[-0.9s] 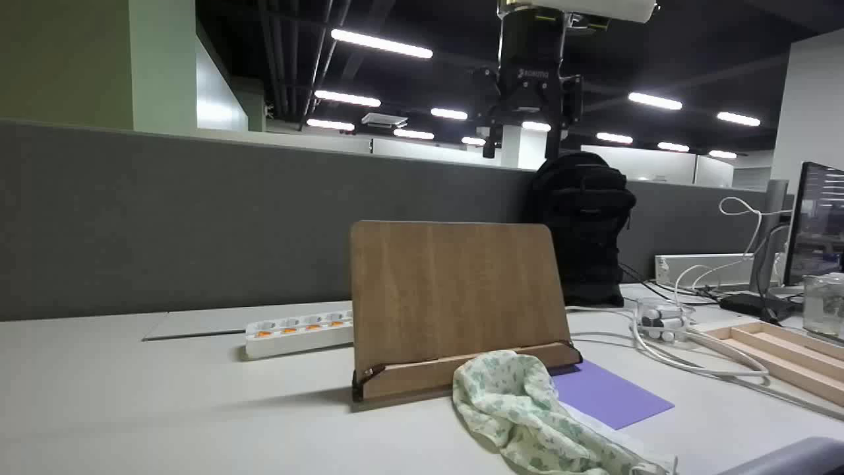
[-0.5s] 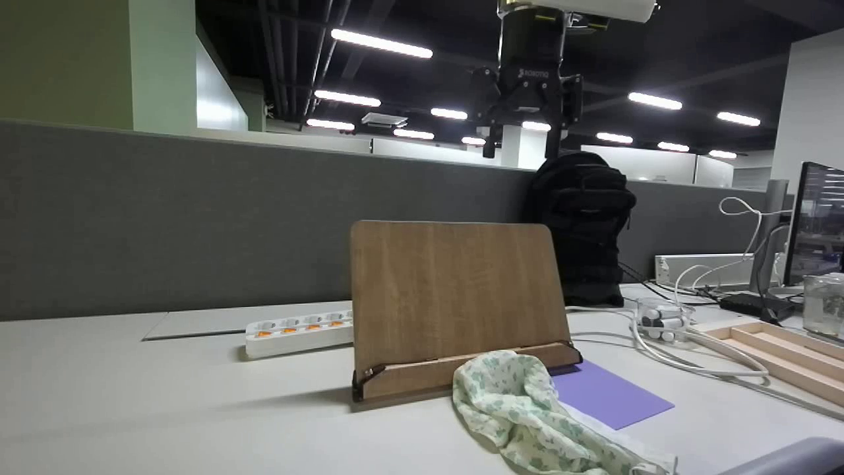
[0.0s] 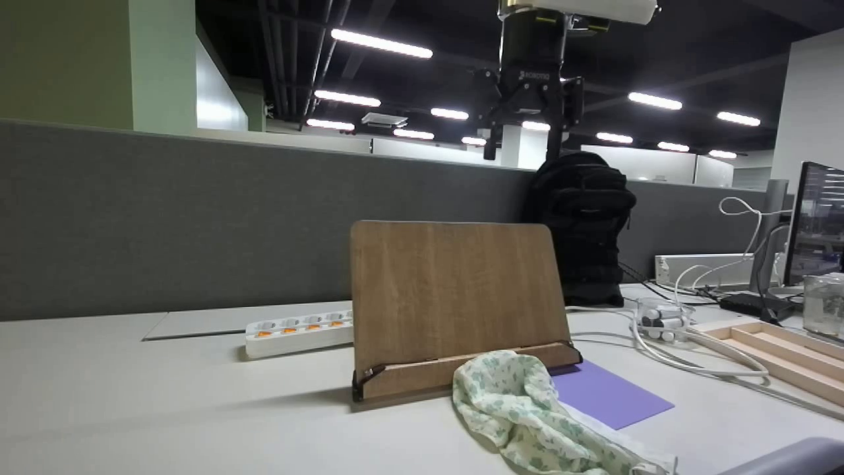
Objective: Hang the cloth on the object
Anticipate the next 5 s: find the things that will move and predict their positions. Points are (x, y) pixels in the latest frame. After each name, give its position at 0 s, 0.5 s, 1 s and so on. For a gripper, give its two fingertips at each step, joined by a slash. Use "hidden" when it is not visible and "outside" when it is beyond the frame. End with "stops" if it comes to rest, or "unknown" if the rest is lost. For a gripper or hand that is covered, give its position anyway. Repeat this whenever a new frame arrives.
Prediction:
green patterned cloth: (545, 422) (545, 422) (545, 422) (545, 422) (545, 422) (545, 422) (545, 423) (544, 423) (536, 414) (508, 374) (495, 328)
gripper: (549, 160)/(492, 159) (558, 208)/(501, 208) (546, 267)/(492, 269) (554, 287)/(500, 291) (564, 312)/(514, 320) (569, 359)/(523, 373) (576, 394)/(537, 411) (566, 406)/(550, 414) (537, 389)/(536, 390) (495, 305)/(495, 306) (471, 190)/(471, 190)

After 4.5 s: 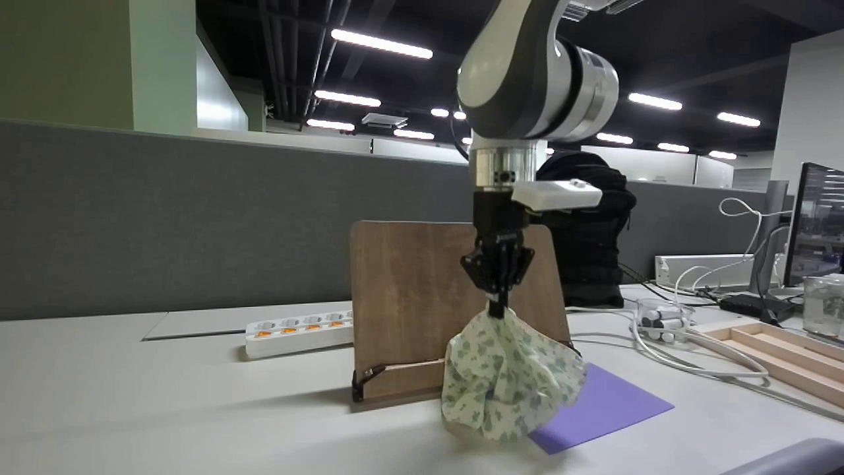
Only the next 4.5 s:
green patterned cloth: (509, 377) (496, 331) (482, 285) (469, 241) (468, 240) (466, 238) (464, 237) (459, 236) (465, 235) (464, 262)
gripper: (498, 313)/(497, 313) (472, 196)/(471, 197) (472, 192)/(471, 192) (468, 178)/(468, 178) (452, 129)/(451, 129) (462, 138)/(461, 138) (462, 189)/(461, 189) (456, 203)/(455, 203) (474, 212)/(473, 212) (494, 209)/(466, 211)

